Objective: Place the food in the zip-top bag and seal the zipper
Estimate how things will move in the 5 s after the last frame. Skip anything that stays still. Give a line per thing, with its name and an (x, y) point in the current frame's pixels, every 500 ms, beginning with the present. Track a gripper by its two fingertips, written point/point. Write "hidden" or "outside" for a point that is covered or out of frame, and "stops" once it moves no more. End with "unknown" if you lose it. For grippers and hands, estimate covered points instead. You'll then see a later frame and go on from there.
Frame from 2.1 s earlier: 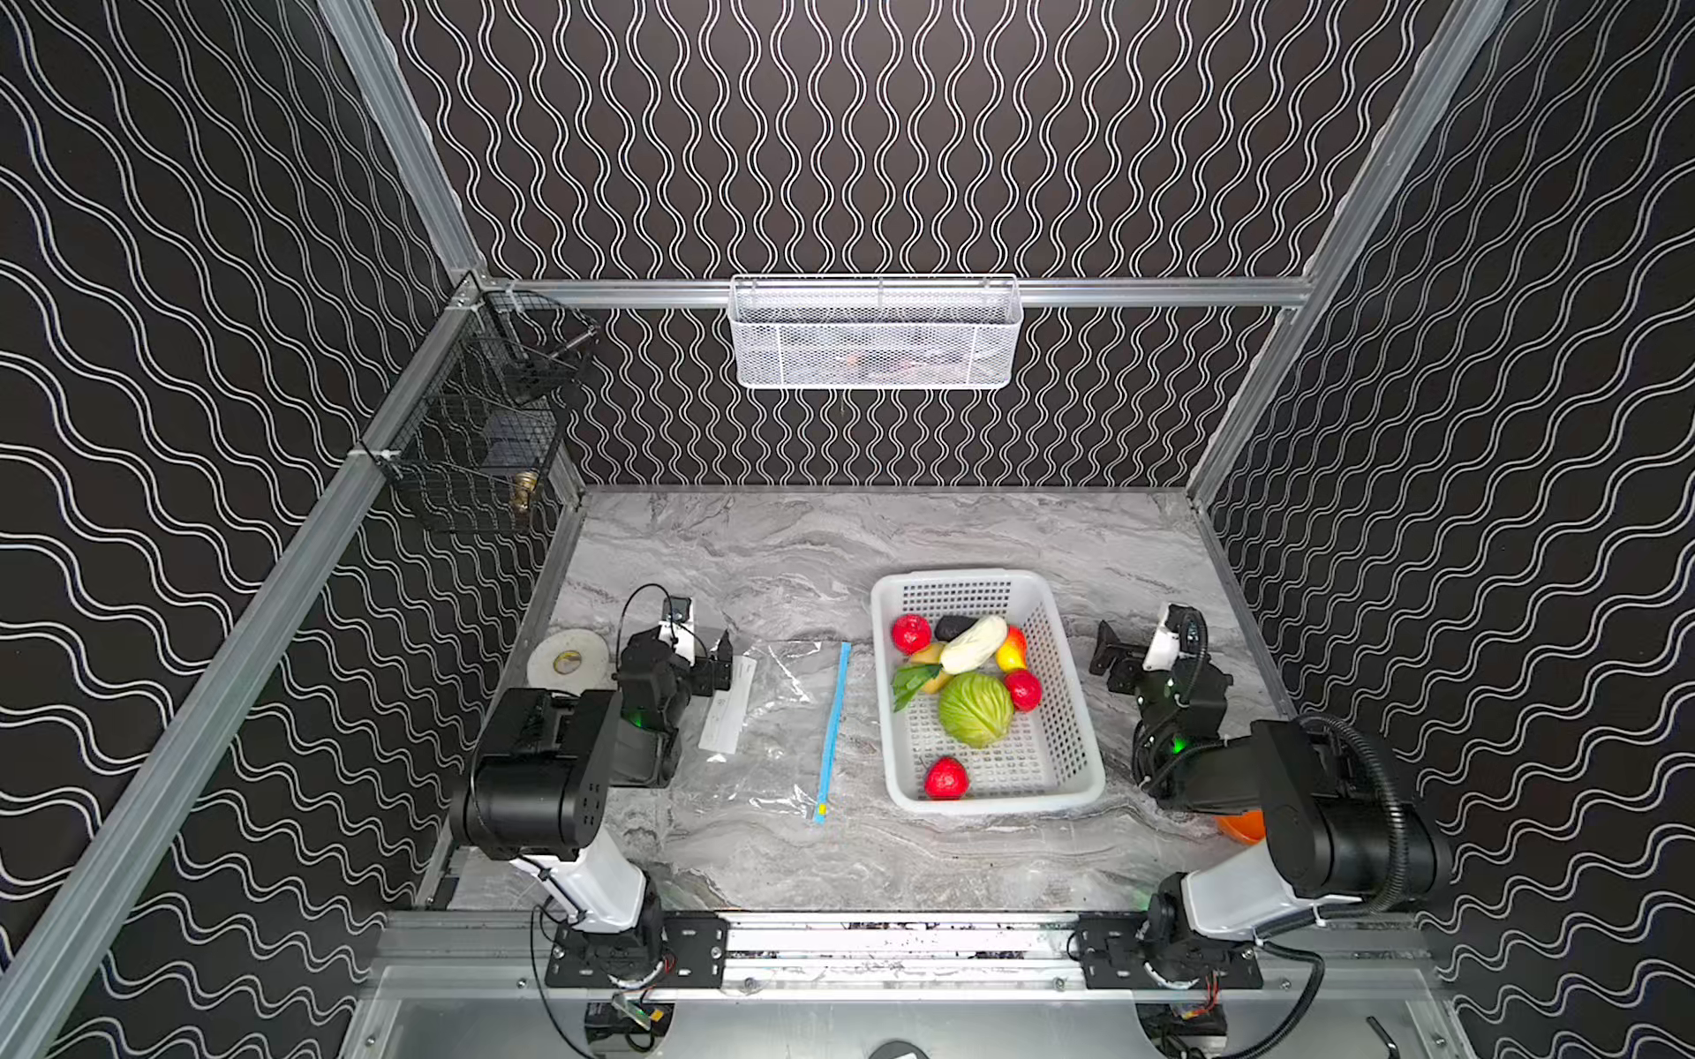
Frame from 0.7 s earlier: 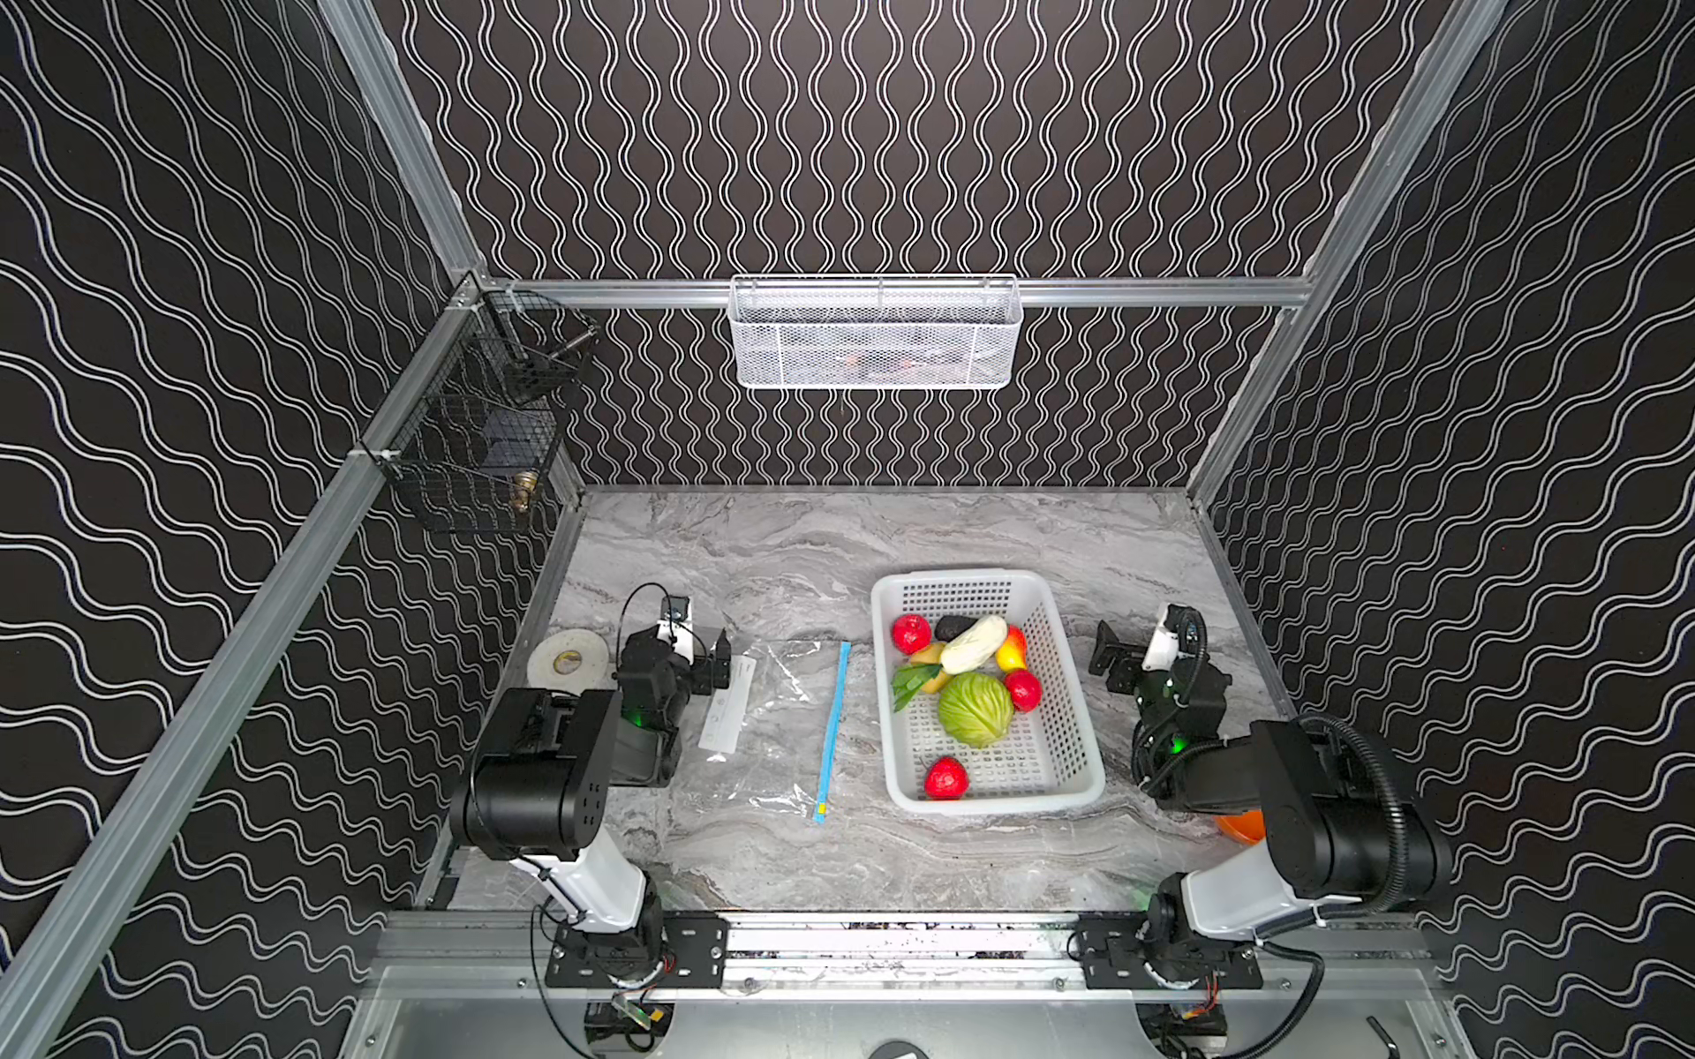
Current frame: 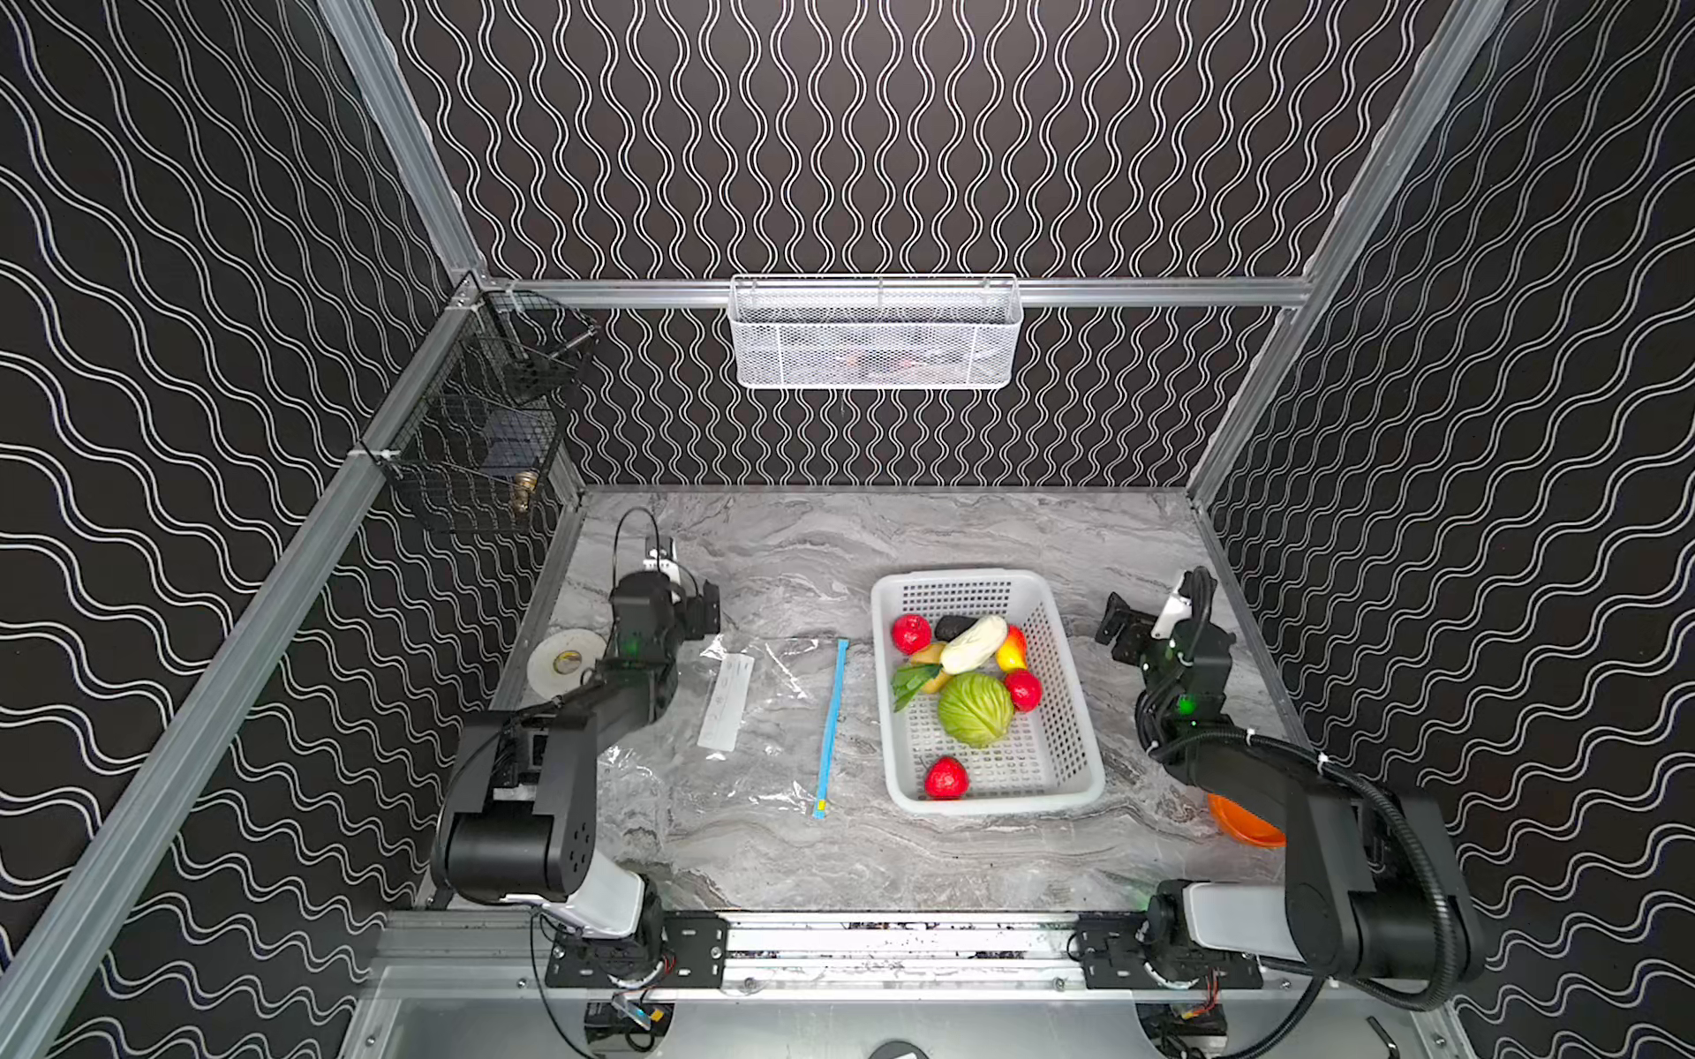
clear zip-top bag with blue zipper: (760, 723) (760, 723) (760, 723) (760, 723) (760, 723) (760, 723) (760, 723) (755, 720) (745, 704) (750, 675) (728, 649)
robot's left gripper: (644, 587)/(707, 585) (664, 589)/(727, 586) (707, 615)/(773, 621) (730, 651)/(794, 667) (770, 668)/(831, 692) (780, 689)/(839, 715) (787, 706)/(842, 731) (800, 713)/(829, 727) (809, 720)/(809, 720) (811, 668)/(811, 668) (779, 598)/(779, 598)
robot's right gripper: (1112, 597)/(1177, 612) (1091, 589)/(1158, 606) (1064, 585)/(1129, 606) (1053, 590)/(1116, 615) (1053, 597)/(1116, 624) (1056, 603)/(1118, 630) (1058, 609)/(1121, 636) (1059, 611)/(1123, 639) (1060, 609)/(1123, 635) (1052, 585)/(1113, 613) (941, 581)/(995, 603)

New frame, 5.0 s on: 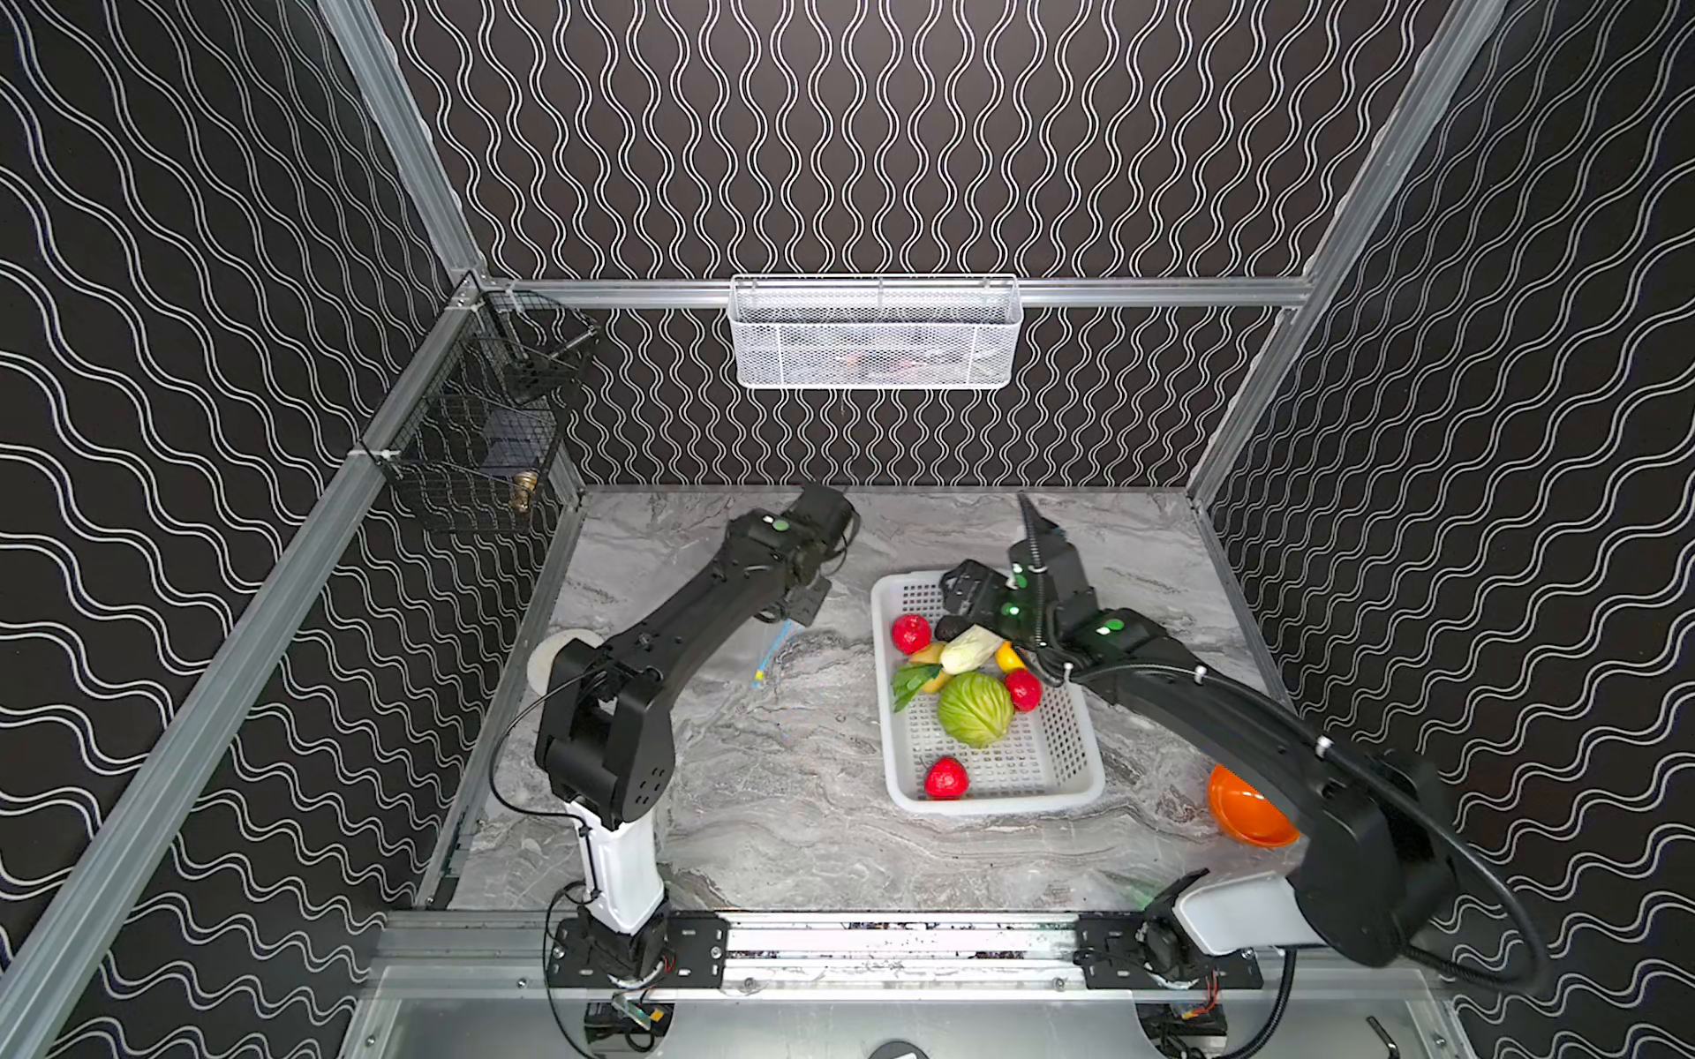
clear zip-top bag with blue zipper: (728, 649) (742, 598) (753, 589) (765, 580) (771, 574) stops
robot's left gripper: (779, 598)/(779, 598) (777, 556)/(777, 556) (778, 558)/(778, 558) (750, 539)/(750, 539) (717, 502)/(717, 503) (737, 520)/(737, 520) (748, 523)/(749, 523) stops
robot's right gripper: (941, 581)/(995, 603) (829, 579)/(879, 596) (803, 566)/(847, 586) (797, 573)/(840, 594) (820, 578)/(861, 601) (806, 557)/(849, 581) (811, 544)/(852, 571) (876, 545)/(922, 573) (930, 573)/(984, 603) (967, 587)/(1023, 623) (982, 609)/(1031, 645)

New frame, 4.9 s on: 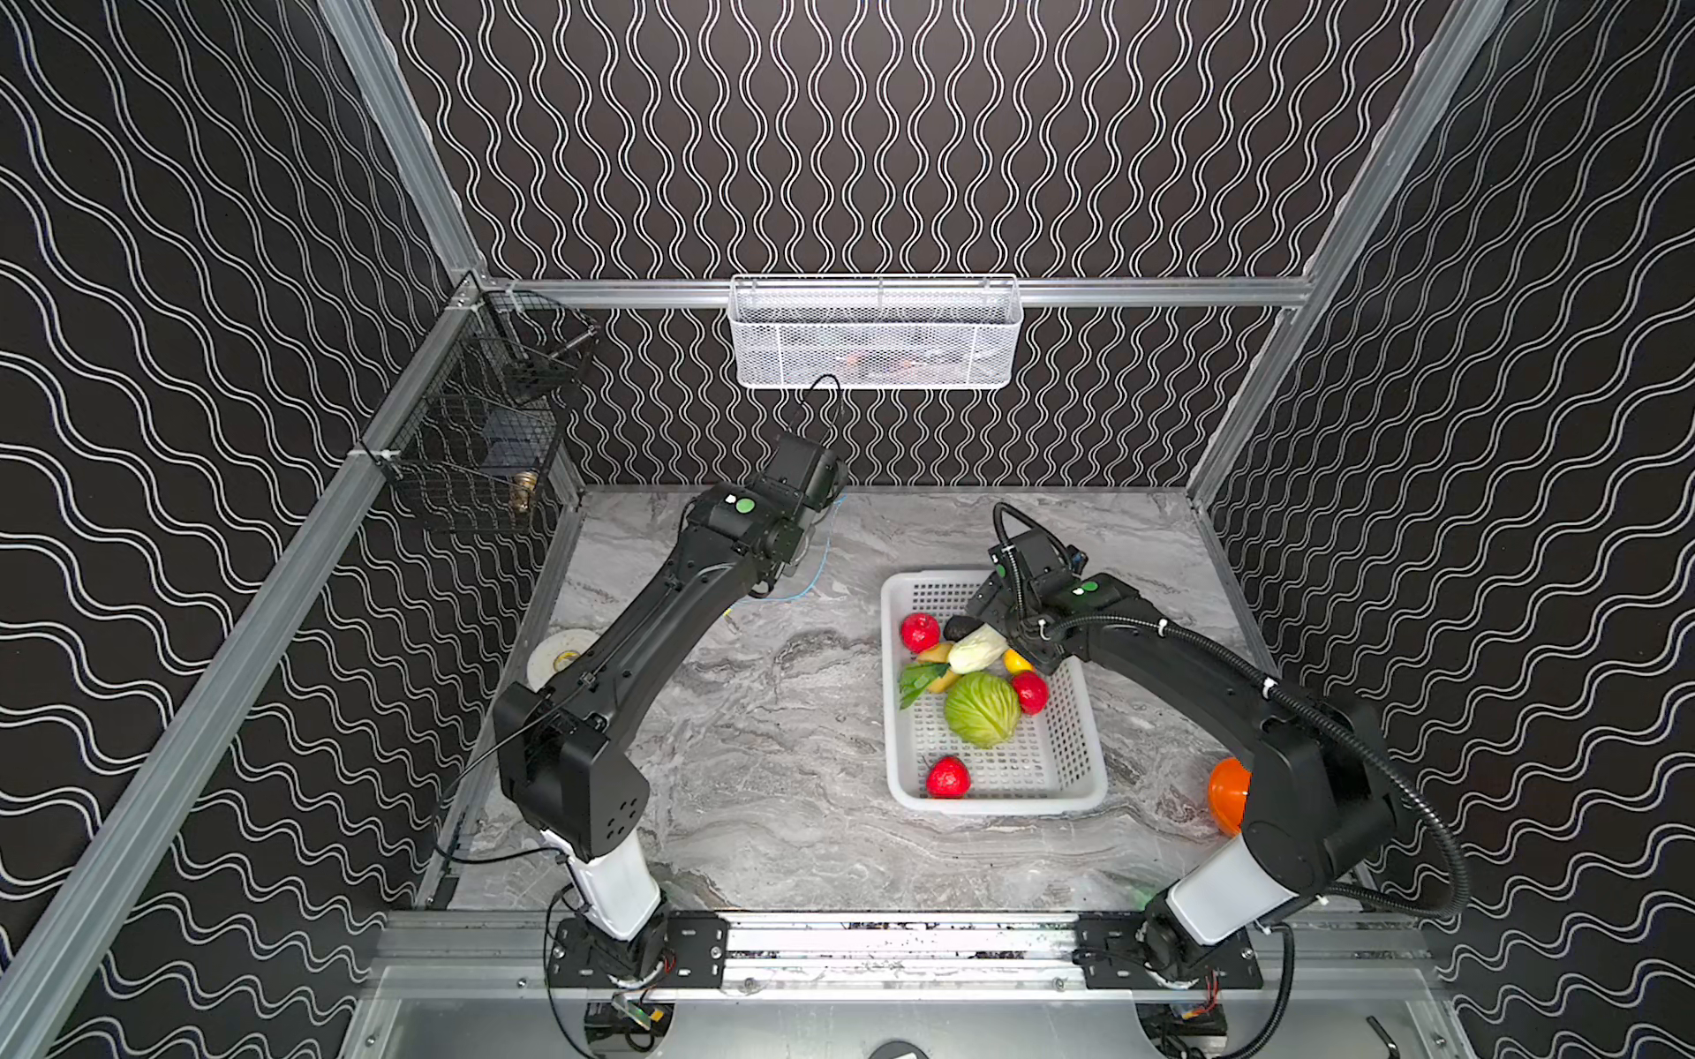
white radish with green leaves: (961, 657) (961, 657) (960, 657) (954, 639) (940, 604) (921, 575) (902, 546) (889, 539) (879, 537) (868, 535) (851, 539)
robot's left gripper: (753, 528)/(753, 528) (752, 531)/(752, 531) (753, 530)/(753, 530) (756, 532)/(756, 532) (771, 539)/(771, 539) (779, 549)/(779, 549) (778, 549)/(778, 549) (781, 538)/(781, 538) stops
robot's right gripper: (981, 605)/(1032, 642) (983, 616)/(1024, 648) (984, 617)/(1012, 639) (989, 604)/(995, 609) (989, 569)/(998, 578) (964, 523)/(974, 530) (952, 499)/(963, 506) (930, 494)/(942, 500) (890, 498)/(904, 502) (895, 495)/(910, 499) (917, 489)/(933, 493)

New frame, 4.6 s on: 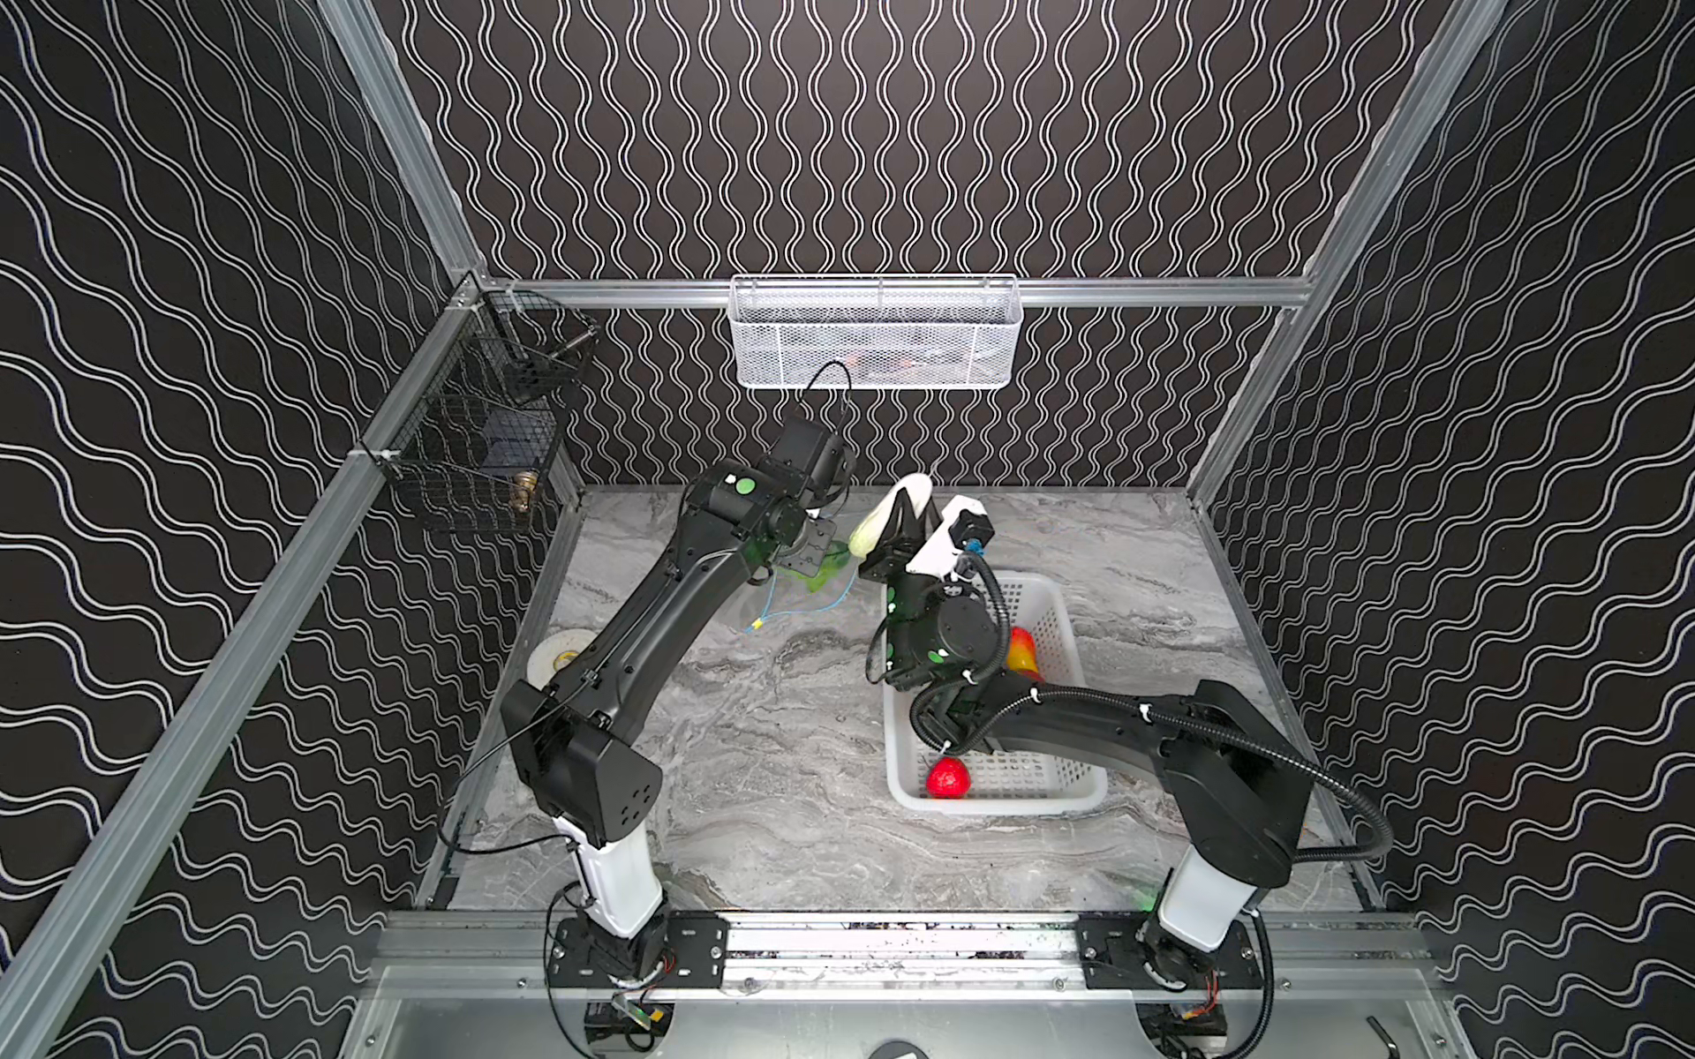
white radish with green leaves: (866, 535) (847, 541) (824, 552) (798, 566) (784, 571) stops
robot's left gripper: (788, 541)/(788, 541) (791, 529)/(791, 529) (794, 530)/(794, 530) (803, 521)/(803, 521) (784, 503)/(784, 503) (780, 511)/(780, 511) (768, 512)/(768, 512) (760, 513)/(760, 513) (778, 519)/(779, 519) (806, 542)/(806, 542) (812, 547)/(812, 547)
robot's right gripper: (907, 492)/(922, 496) (904, 490)/(920, 494) (859, 510)/(874, 513) (833, 527)/(852, 530) (813, 516)/(851, 524) (842, 510)/(885, 519) (897, 518)/(955, 531) (910, 562)/(970, 569) (933, 607)/(996, 617) (955, 652)/(1018, 669) (962, 669)/(1026, 687)

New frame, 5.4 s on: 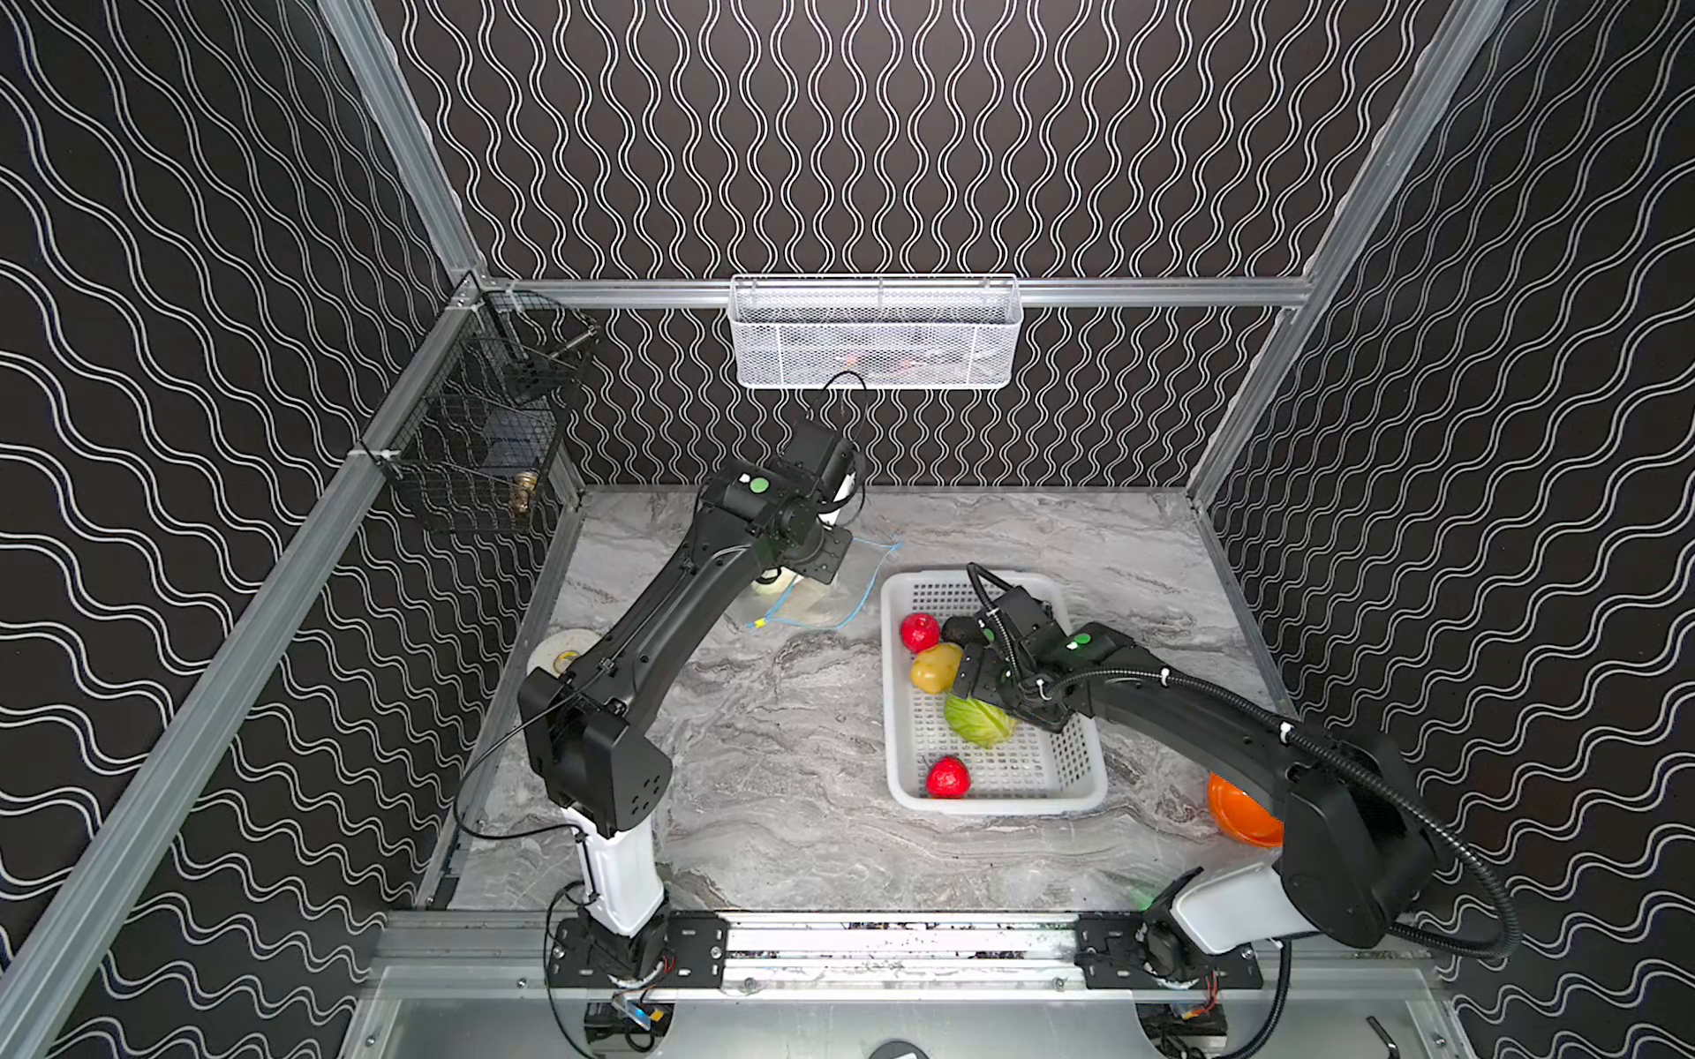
green cabbage: (980, 707) (980, 707) (977, 707) (977, 705) (979, 698) (980, 685) (981, 668) (983, 654) (978, 634) (960, 611) (927, 592)
robot's right gripper: (962, 683)/(1025, 704) (960, 690)/(1022, 712) (959, 690)/(1008, 708) (974, 695)/(991, 701) (981, 692)/(989, 694) (980, 676)/(990, 679) (981, 654)/(992, 658) (985, 647)/(995, 651) (985, 627)/(995, 631) (970, 605)/(978, 608) (930, 585)/(938, 587)

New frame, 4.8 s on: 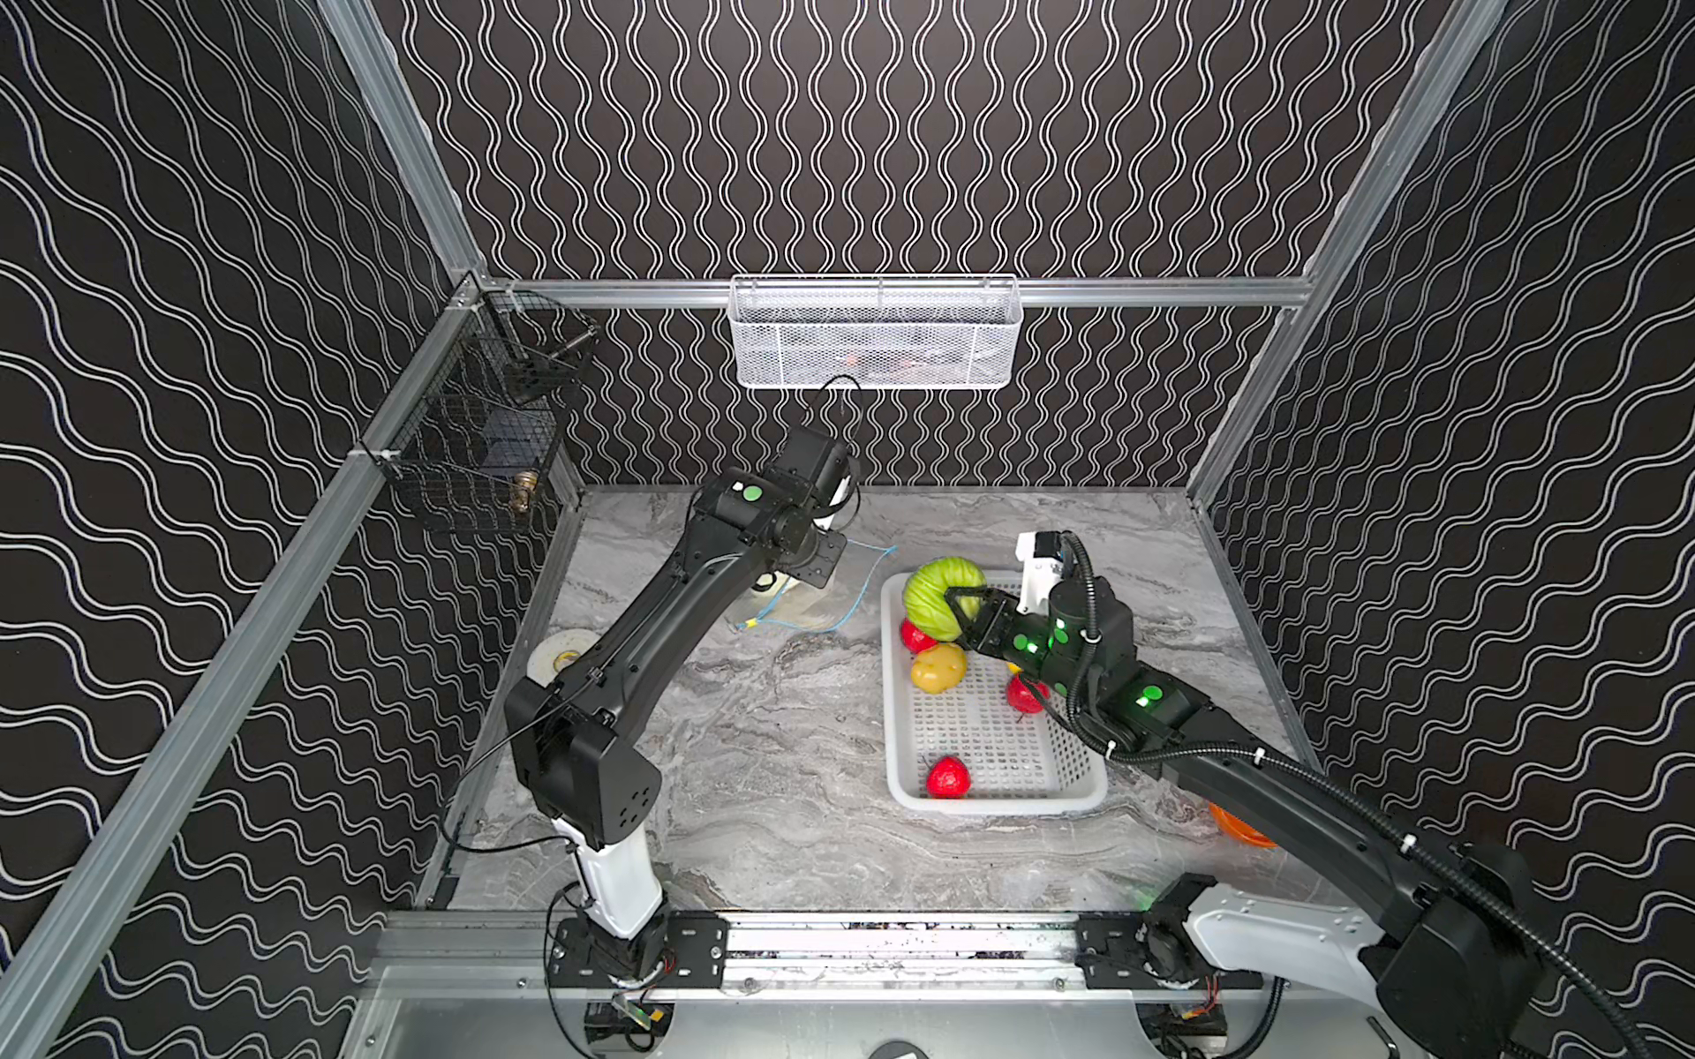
green cabbage: (945, 598) (900, 581) (863, 575) (844, 575) (830, 578) (815, 582) (800, 580) stops
robot's right gripper: (949, 592)/(957, 595) (900, 577)/(908, 579) (866, 569)/(874, 570) (846, 569)/(855, 571) (834, 579)/(844, 581) (821, 577)/(832, 578) (803, 572)/(840, 574) (804, 572)/(852, 575) (802, 561)/(860, 567) (816, 570)/(871, 574) (838, 565)/(891, 570)

